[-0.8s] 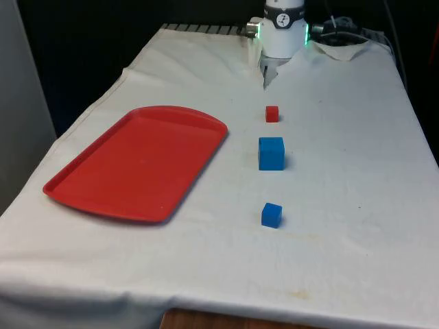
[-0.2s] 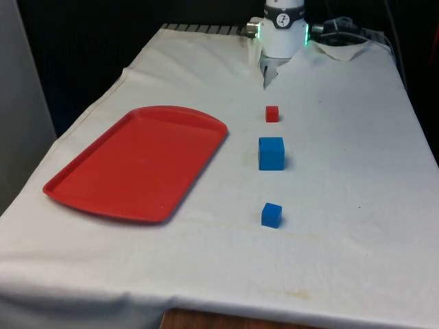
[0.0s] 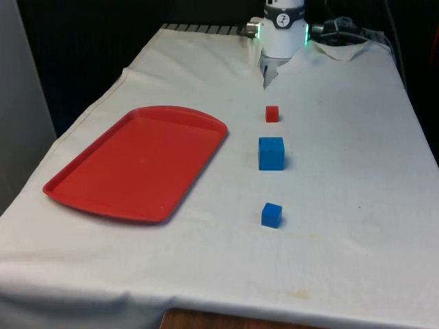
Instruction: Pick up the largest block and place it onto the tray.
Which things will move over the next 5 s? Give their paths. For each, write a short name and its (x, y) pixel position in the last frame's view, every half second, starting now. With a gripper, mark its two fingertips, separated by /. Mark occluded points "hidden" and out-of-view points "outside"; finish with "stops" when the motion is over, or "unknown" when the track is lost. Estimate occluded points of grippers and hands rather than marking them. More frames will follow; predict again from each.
large blue block: (272, 154) (272, 154) (272, 154) (272, 154) (272, 154) (272, 154) (272, 154) (273, 154) (275, 154) (275, 148) (270, 133)
black two-finger gripper: outside (270, 36)/(326, 37) (269, 66)/(323, 68) (268, 96)/(319, 98) (263, 119)/(312, 123) (249, 134)/(297, 138) (249, 144)/(295, 148) (253, 153)/(293, 156) (261, 157)/(292, 160) (261, 152)/(289, 154) (255, 136)/(285, 139)

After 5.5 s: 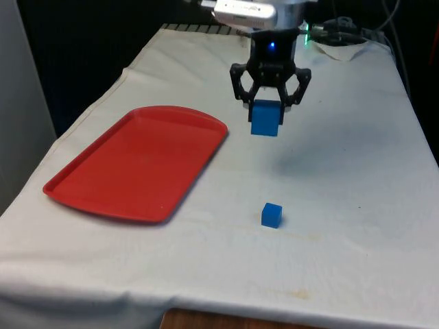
large blue block: (265, 118) (241, 111) (213, 106) (187, 102) (168, 108) (156, 115) (150, 121) (146, 129) (152, 142) (145, 148) (143, 149)
black two-finger gripper: (250, 121)/(281, 125) (225, 115)/(256, 119) (198, 109)/(228, 113) (172, 105)/(202, 110) (154, 111)/(183, 117) (142, 117)/(171, 123) (135, 123)/(164, 129) (132, 131)/(160, 136) (139, 143)/(166, 148) (133, 147)/(160, 153) (126, 140)/(160, 145)

